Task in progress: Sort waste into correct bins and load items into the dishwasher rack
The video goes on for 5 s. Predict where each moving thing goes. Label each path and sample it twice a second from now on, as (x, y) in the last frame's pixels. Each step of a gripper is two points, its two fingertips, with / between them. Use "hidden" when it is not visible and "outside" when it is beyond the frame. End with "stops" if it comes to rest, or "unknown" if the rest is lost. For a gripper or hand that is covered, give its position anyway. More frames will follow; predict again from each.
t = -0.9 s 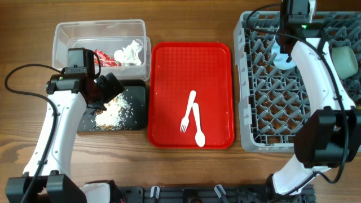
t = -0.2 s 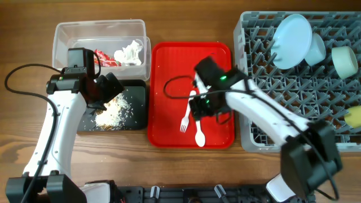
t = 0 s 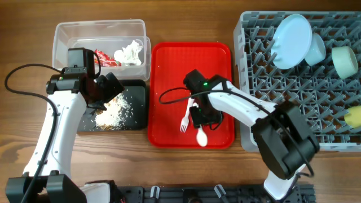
white plastic spoon: (200, 125) (204, 125) (259, 87) (259, 92) hidden hidden hidden hidden hidden hidden hidden
white plastic fork: (188, 112) (188, 112) (188, 112) (188, 112) (189, 112) (194, 111) (207, 100) (222, 94) (238, 94) (253, 94) (253, 94)
robot's left gripper: (96, 107)/(119, 89) (96, 108)/(119, 90) (96, 108)/(119, 90) (96, 108)/(119, 90) (96, 108)/(119, 90) (96, 108)/(119, 90) (96, 108)/(119, 90) (96, 108)/(119, 90) (96, 108)/(119, 90) (125, 92)/(152, 87) (118, 114)/(147, 112)
robot's right gripper: (198, 126)/(210, 124) (205, 126)/(207, 126) (257, 85)/(260, 86) (239, 77)/(255, 79) (185, 116)/(200, 116) (188, 125)/(200, 125) (193, 126)/(199, 126) (248, 96)/(255, 97) (252, 107)/(268, 109) (248, 69)/(271, 73) (251, 98)/(279, 100)

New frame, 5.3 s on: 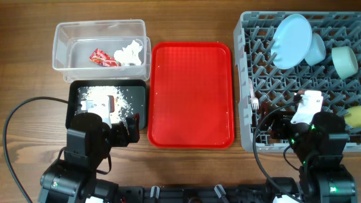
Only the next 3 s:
robot's left gripper: (107, 115)/(138, 115) (107, 116)/(138, 115) (107, 116)/(137, 115) (107, 116)/(137, 115) (96, 117)/(126, 113) (100, 107)/(129, 108) (100, 107)/(129, 109)
robot's right gripper: (262, 104)/(293, 107) (266, 101)/(297, 104) (251, 103)/(278, 102) stops

